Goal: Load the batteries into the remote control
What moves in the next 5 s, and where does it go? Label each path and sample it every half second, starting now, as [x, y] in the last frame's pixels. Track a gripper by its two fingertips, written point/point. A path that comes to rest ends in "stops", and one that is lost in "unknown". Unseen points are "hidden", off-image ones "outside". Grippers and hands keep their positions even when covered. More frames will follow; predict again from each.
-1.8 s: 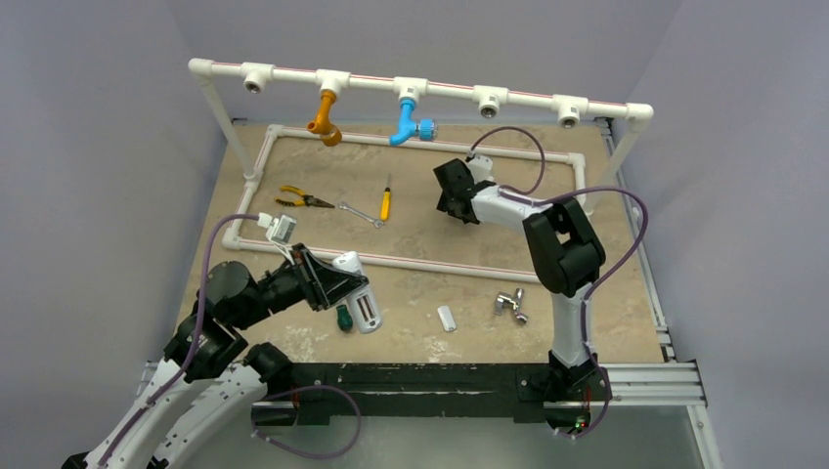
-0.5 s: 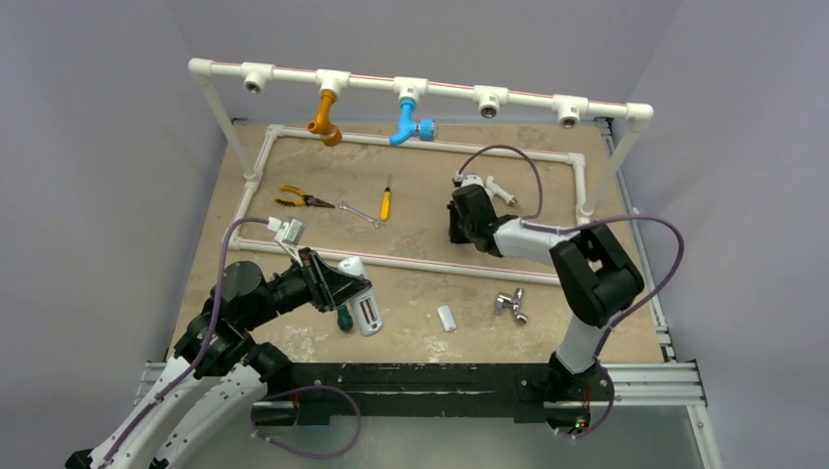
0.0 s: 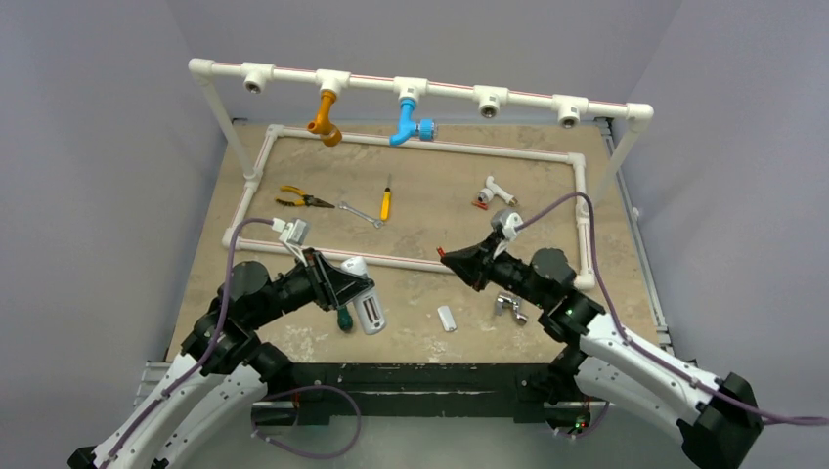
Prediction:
white remote control: [364, 295] [375, 293] [374, 295] [369, 297] [365, 298] [361, 293] [360, 304] [353, 309] [347, 302] [363, 294] [380, 287]
red-orange battery: [442, 254] [450, 309] [450, 312] [447, 301] [447, 291] [452, 280] [453, 282] [455, 283] [457, 281] [446, 282] [411, 297]
robot's left gripper: [369, 278]/[373, 279] [382, 276]/[385, 280] [382, 281]/[383, 287] [378, 284]/[378, 291] [373, 282]/[374, 289] [364, 272]/[366, 278] [367, 288]/[368, 296] [361, 295]/[362, 305] [356, 294]/[358, 304] [367, 266]/[371, 270] [383, 268]/[385, 269]
robot's right gripper: [442, 257]/[444, 255] [454, 319]/[454, 314] [452, 321]/[451, 316] [447, 307]/[447, 303] [447, 290]/[448, 286] [451, 283]/[452, 279] [453, 286]/[454, 282] [456, 286]/[457, 283] [456, 285]/[457, 282] [449, 281]/[450, 278] [418, 291]/[420, 287]

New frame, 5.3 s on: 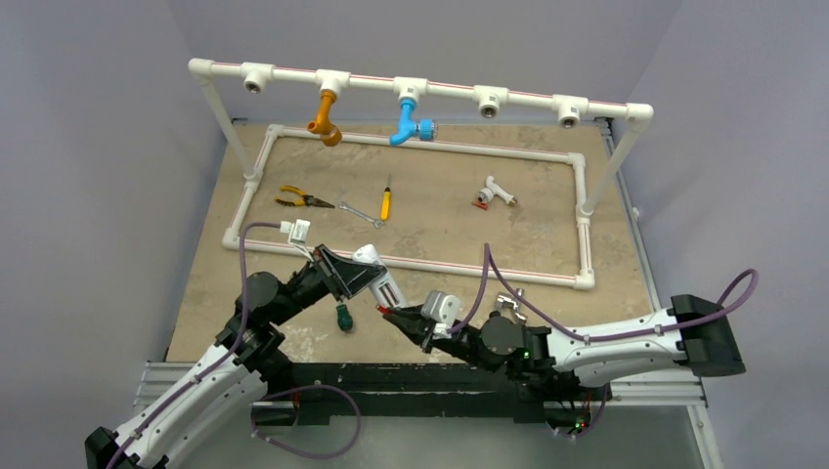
white remote control: [380, 280] [380, 282] [381, 284] [382, 283] [381, 282] [381, 284] [381, 284] [381, 285] [385, 289] [393, 302] [397, 307]
red-orange battery: [385, 311] [392, 292] [392, 285] [392, 285] [390, 290] [391, 290] [391, 290] [391, 291] [392, 297] [400, 314] [404, 318]
robot's left gripper: [383, 264]/[385, 265] [382, 266]/[384, 266] [383, 266]/[385, 266] [384, 266]/[386, 266] [384, 266]/[387, 266] [384, 267]/[387, 267] [384, 267]/[387, 266] [384, 268]/[386, 267] [386, 273]/[388, 272] [397, 287]/[399, 286] [403, 291]/[405, 291]
robot's right gripper: [384, 312]/[386, 308] [391, 290]/[393, 287] [392, 286]/[394, 283] [393, 284]/[395, 282] [389, 290]/[391, 287] [392, 290]/[394, 287] [391, 290]/[396, 286] [391, 292]/[399, 284] [387, 299]/[401, 282] [412, 298]/[416, 277] [411, 326]/[408, 306]

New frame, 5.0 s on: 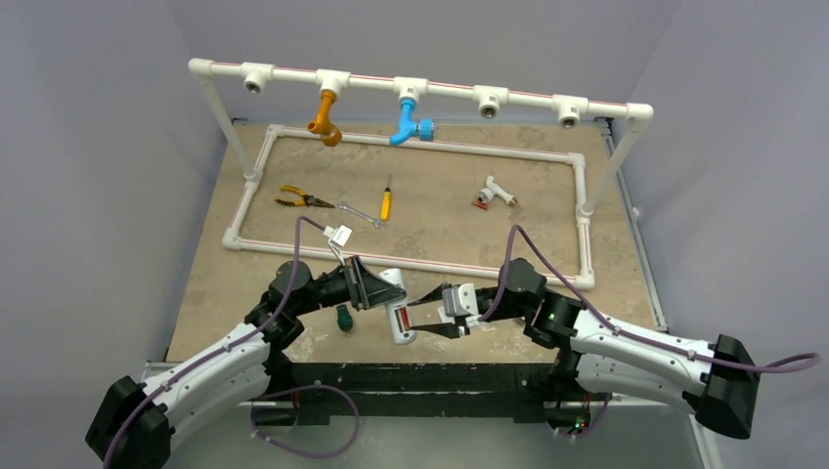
robot's right gripper: [410, 326]/[407, 306] [405, 321]/[402, 302] [404, 322]/[402, 305] [403, 320]/[401, 308] [403, 317]/[402, 312] [404, 318]/[403, 314] [406, 320]/[406, 317] [410, 325]/[410, 323] [423, 323]/[422, 315] [409, 318]/[407, 298] [399, 326]/[397, 313]

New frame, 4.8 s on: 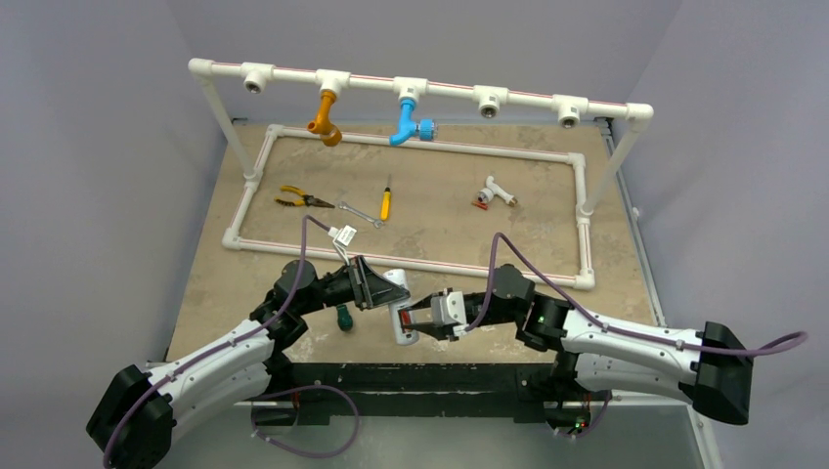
robot's right gripper: [401, 325]/[399, 311] [398, 318]/[397, 307] [400, 317]/[399, 309] [402, 316]/[402, 308] [403, 319]/[402, 311] [403, 322]/[402, 315] [403, 324]/[402, 317] [404, 334]/[403, 329] [415, 338]/[412, 324] [447, 269]/[469, 252] [481, 237]/[506, 234]

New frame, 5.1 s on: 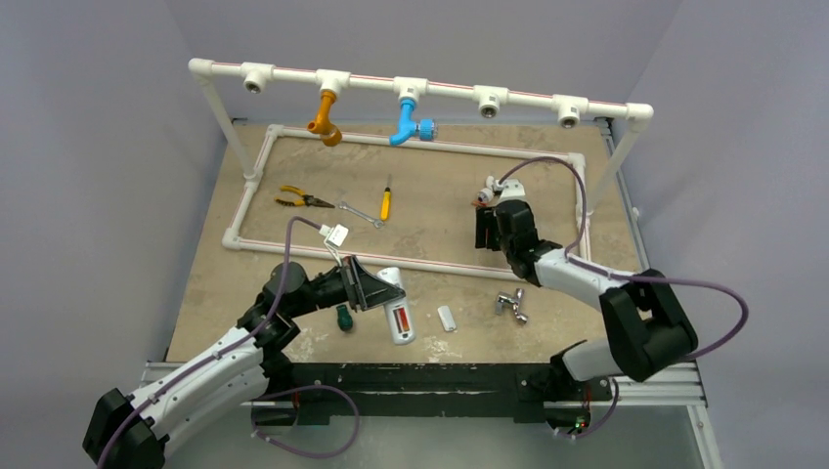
red-orange battery: [479, 205] hidden hidden hidden hidden hidden hidden hidden hidden hidden [459, 276]
robot's right gripper: [479, 230]/[503, 228] [471, 211]/[497, 211] [467, 202]/[493, 203] [458, 200]/[483, 199] [457, 202]/[475, 201] [460, 210]/[480, 209] [460, 213]/[481, 211] [466, 221]/[487, 214] [476, 222]/[486, 218] [481, 226]/[483, 225] [466, 274]/[467, 274]

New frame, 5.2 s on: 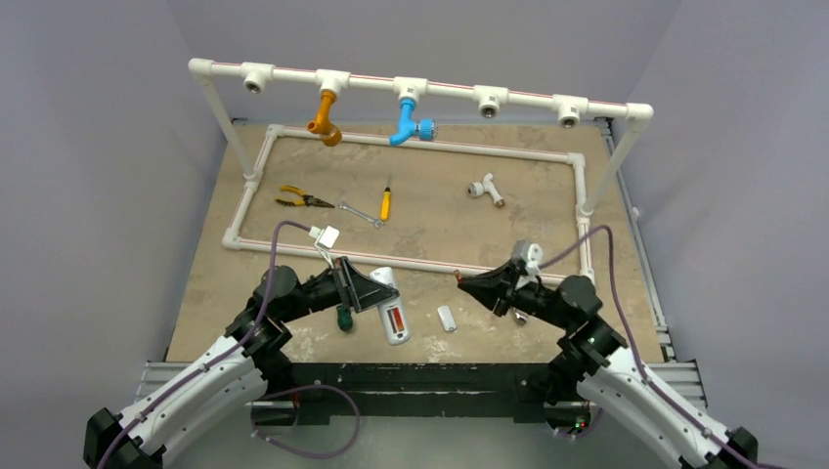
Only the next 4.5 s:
red-orange battery: [459, 276] [462, 311] [461, 322] [460, 313] [462, 294] [477, 274] [453, 291] [429, 309] hidden hidden
robot's left gripper: [395, 289]/[397, 290] [396, 290]/[397, 294] [394, 304]/[393, 311] [398, 305]/[397, 311] [401, 304]/[400, 309] [394, 299]/[394, 304] [395, 291]/[396, 294] [397, 289]/[399, 288] [396, 281]/[398, 280] [396, 280]/[397, 279]
robot's right gripper: [459, 282]/[460, 280] [459, 316]/[459, 313] [461, 325]/[461, 322] [460, 311]/[460, 308] [461, 291]/[461, 289] [480, 278]/[481, 279] [471, 281]/[472, 282] [434, 308]/[436, 307] [417, 319]/[419, 318] [407, 317]/[409, 316]

